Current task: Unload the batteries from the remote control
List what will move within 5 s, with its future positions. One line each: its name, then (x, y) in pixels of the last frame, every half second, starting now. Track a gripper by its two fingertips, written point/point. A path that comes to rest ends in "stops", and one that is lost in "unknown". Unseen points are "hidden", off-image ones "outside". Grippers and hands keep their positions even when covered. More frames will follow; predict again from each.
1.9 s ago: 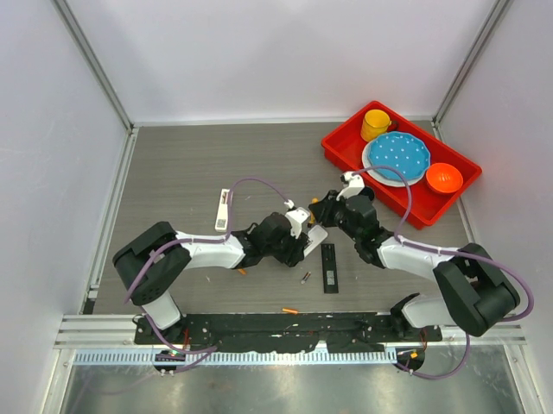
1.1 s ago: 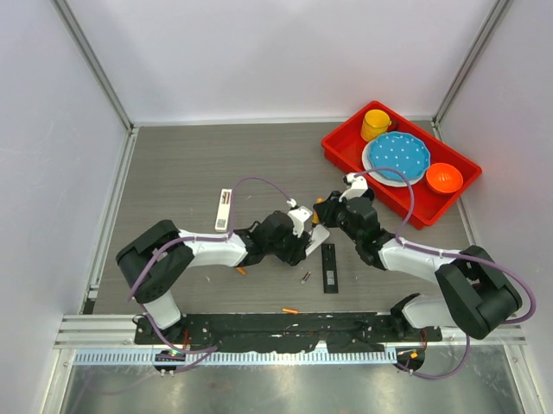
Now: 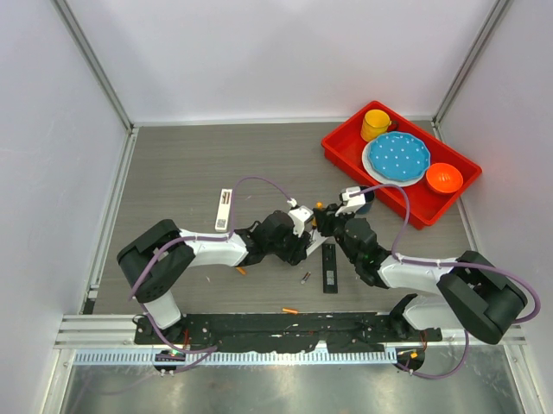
robot's right gripper: (315, 210)/(320, 209) (314, 209)/(319, 209) (320, 207)/(324, 208) (314, 214)/(317, 214) (329, 205)/(334, 205) (320, 210)/(325, 209) (321, 211)/(326, 210) (313, 214)/(319, 212) (310, 216)/(316, 214) (314, 213)/(319, 211) (322, 211)/(327, 210)

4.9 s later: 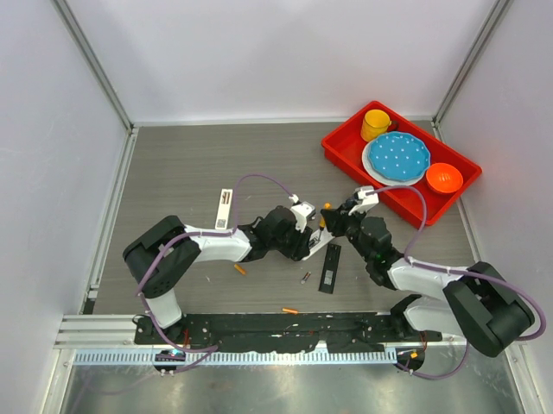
white remote control: (317, 242) (317, 242) (317, 242) (317, 242) (317, 242) (322, 253) (321, 253) (321, 252) (319, 252) (319, 252) (314, 250)
orange-handled screwdriver: (322, 223) (325, 225) (322, 225) (318, 234) (330, 225) (333, 223) (333, 223) (333, 223) (339, 221) (347, 219) (347, 220)
small dark battery: (314, 241) (314, 241) (316, 243) (321, 263) stops
small dark battery: hidden hidden hidden (313, 245) (313, 245) (318, 255) (317, 254) (316, 253) hidden hidden hidden
robot's left gripper: (300, 247)/(309, 254) (300, 247)/(309, 254) (300, 248)/(309, 254) (300, 247)/(309, 253) (300, 249)/(309, 255) (303, 257)/(314, 265) (302, 256)/(312, 263) (297, 250)/(311, 258) (302, 242)/(319, 253) (313, 243)/(330, 256) (312, 240)/(323, 248)
robot's right gripper: (322, 211)/(327, 210) (324, 214)/(329, 213) (321, 213)/(325, 212) (317, 223)/(321, 221) (331, 213)/(335, 213) (335, 212)/(340, 212) (335, 211)/(340, 212) (335, 211)/(340, 212) (341, 210)/(346, 211) (354, 205)/(358, 207) (351, 207)/(356, 208)

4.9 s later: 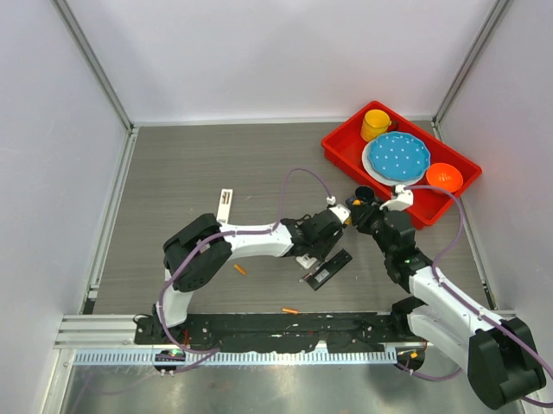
white remote control: (317, 251) (294, 240) (296, 239) (299, 238) (300, 238) stops
orange-handled screwdriver: (347, 219) (344, 224) (340, 223) (335, 222) (320, 215) (309, 213) (306, 214) (308, 214) (308, 214) (308, 216) (306, 220)
robot's left gripper: (313, 241)/(324, 250) (286, 232)/(308, 241) (280, 245)/(305, 253) (300, 250)/(322, 257) (289, 246)/(298, 247) (287, 246)/(288, 246) (288, 234)/(288, 234) (291, 238)/(292, 238) (298, 251)/(299, 251) stops
robot's right gripper: (352, 206)/(356, 208) (347, 210)/(352, 212) (344, 207)/(349, 208) (337, 208)/(342, 209) (322, 198)/(326, 199) (305, 201)/(309, 201) (306, 201)/(311, 201) (307, 200)/(312, 200) (308, 200)/(312, 200) (306, 205)/(310, 205) (305, 209)/(309, 209)

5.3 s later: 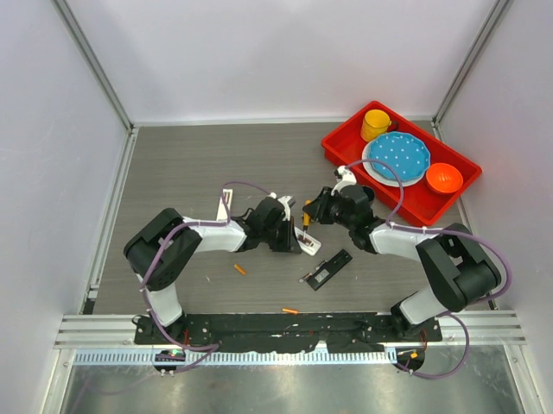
orange-handled screwdriver: (306, 222) (303, 221) (302, 223) (304, 219) (298, 220) (289, 222) (276, 226) (263, 230) (255, 233) (250, 235) (247, 234)
small dark battery: (304, 241) (289, 249) (258, 264) (249, 274) stops
robot's left gripper: (299, 250)/(300, 250) (297, 248)/(297, 248) (288, 249)/(289, 249) (281, 243)/(293, 244) (258, 218)/(278, 216) (231, 209)/(251, 205) (229, 214)/(249, 209) (229, 216)/(249, 211) (230, 220)/(250, 214) (230, 225)/(251, 218) (206, 209)/(233, 203)
robot's right gripper: (304, 209)/(308, 209) (302, 207)/(306, 207) (301, 209)/(305, 209) (303, 204)/(307, 205) (305, 208)/(309, 208) (288, 209)/(292, 208) (268, 214)/(273, 214) (265, 212)/(286, 210) (268, 210)/(291, 207) (293, 201)/(319, 198) (326, 202)/(354, 201)

